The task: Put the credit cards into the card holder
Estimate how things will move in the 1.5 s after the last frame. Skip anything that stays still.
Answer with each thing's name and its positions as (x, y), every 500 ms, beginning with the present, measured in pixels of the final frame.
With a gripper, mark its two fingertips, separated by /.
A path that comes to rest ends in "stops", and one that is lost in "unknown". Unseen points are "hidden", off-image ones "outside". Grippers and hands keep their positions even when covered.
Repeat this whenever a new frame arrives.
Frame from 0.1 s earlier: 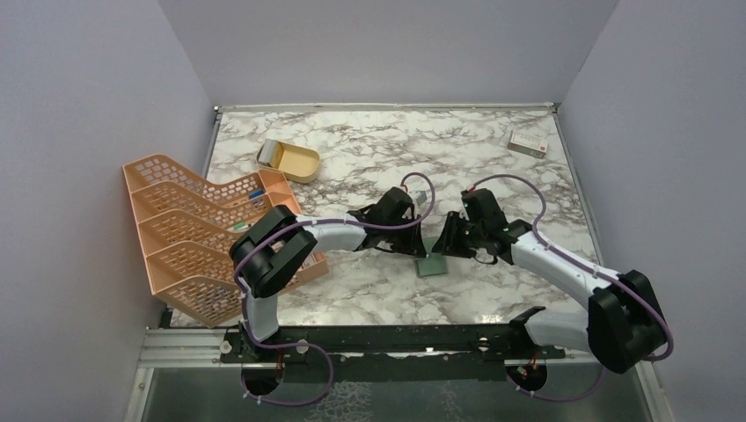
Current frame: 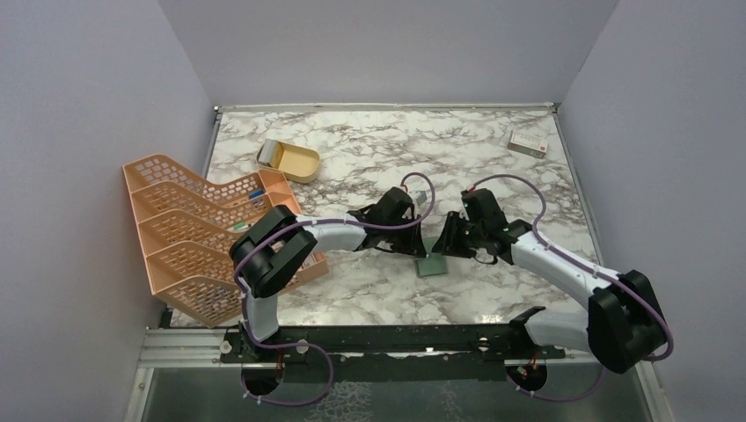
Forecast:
robot's left gripper: (425, 254)/(425, 254) (420, 228)/(427, 230) (364, 184)/(397, 192) (332, 197)/(366, 201)
robot's right gripper: (433, 249)/(442, 252) (432, 234)/(457, 237) (448, 201)/(476, 202) (451, 206)/(478, 208)

